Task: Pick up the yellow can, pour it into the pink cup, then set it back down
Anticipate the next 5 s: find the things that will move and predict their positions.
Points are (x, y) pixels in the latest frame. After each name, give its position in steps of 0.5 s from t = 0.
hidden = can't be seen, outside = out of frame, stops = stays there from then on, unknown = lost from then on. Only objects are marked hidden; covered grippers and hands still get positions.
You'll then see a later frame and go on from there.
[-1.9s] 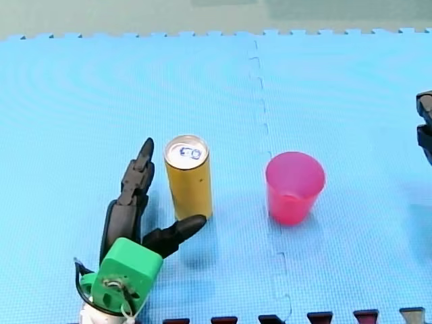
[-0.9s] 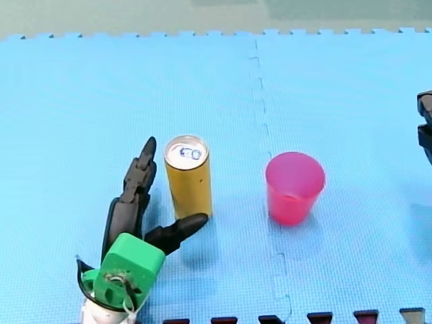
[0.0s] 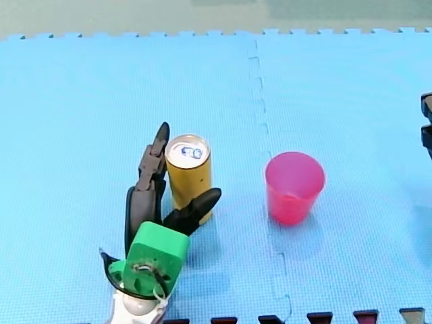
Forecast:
yellow can: (190, 180) (191, 179) (191, 178) (190, 178) (187, 173) (188, 171) (187, 167) (179, 157) (188, 144) (192, 134) (199, 128)
robot's left hand: (192, 164) (195, 161) (195, 160) (191, 160) (196, 163) (203, 167) (203, 161) (196, 151) (200, 140) (202, 134) (209, 130)
robot's right hand: (424, 146) (424, 146) (424, 146) (423, 148) (423, 152) (422, 153) (422, 151) (420, 149) (417, 150) (412, 153) (409, 155)

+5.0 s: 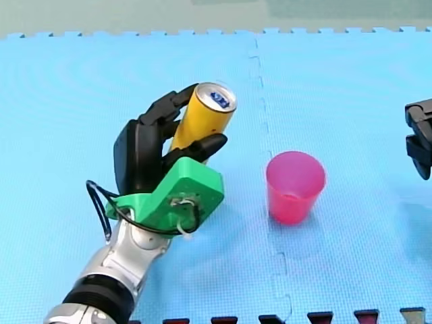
yellow can: (200, 128) (223, 118) (229, 114) (236, 108) (240, 107) (248, 108) (252, 109) (247, 110) (242, 110) (238, 109) (238, 108)
robot's left hand: (210, 129) (234, 119) (244, 115) (248, 113) (251, 111) (258, 112) (263, 117) (258, 116) (249, 119) (242, 120) (240, 118)
robot's right hand: (408, 155) (404, 154) (402, 154) (402, 156) (402, 157) (402, 157) (401, 159) stops

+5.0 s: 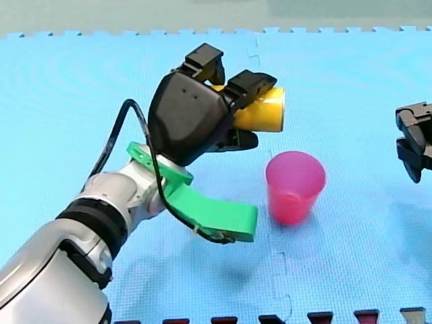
yellow can: (238, 108) (238, 105) (230, 105) (220, 111) (204, 128) (194, 143) (188, 159) (181, 171) (182, 174) (172, 166) (164, 160)
robot's left hand: (240, 118) (241, 117) (239, 110) (228, 112) (214, 123) (202, 136) (197, 153) (188, 163) (190, 166) (186, 160) (172, 149)
robot's right hand: (399, 159) (400, 160) (406, 157) (408, 156) (410, 156) (410, 157) (412, 159) (414, 159) (420, 158) (423, 156) (428, 155)

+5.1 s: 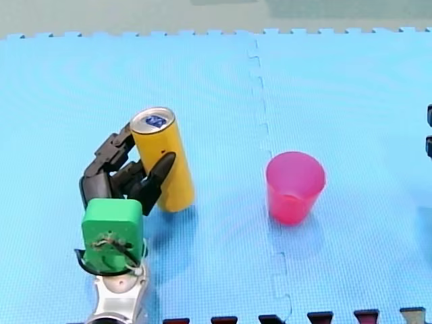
yellow can: (163, 159) (171, 162) (180, 169) (179, 170) (178, 170) (178, 170) (178, 174) (180, 180) (181, 182) stops
robot's left hand: (174, 149) (183, 153) (189, 160) (188, 162) (187, 160) (187, 160) (191, 164) (193, 171) (195, 172) (199, 173) (182, 167)
robot's right hand: (430, 155) outside outside outside outside outside outside stops

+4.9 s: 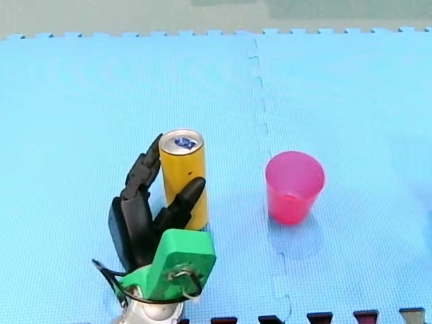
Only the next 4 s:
yellow can: (184, 180) (184, 182) (184, 184) (186, 191) stops
robot's left hand: (184, 168) (180, 165) (182, 163) (182, 167) (177, 172) (169, 181) (168, 186) (162, 185) (161, 191)
robot's right hand: outside outside outside (431, 147) (428, 149) (427, 150) (426, 149) (416, 148) (414, 148)

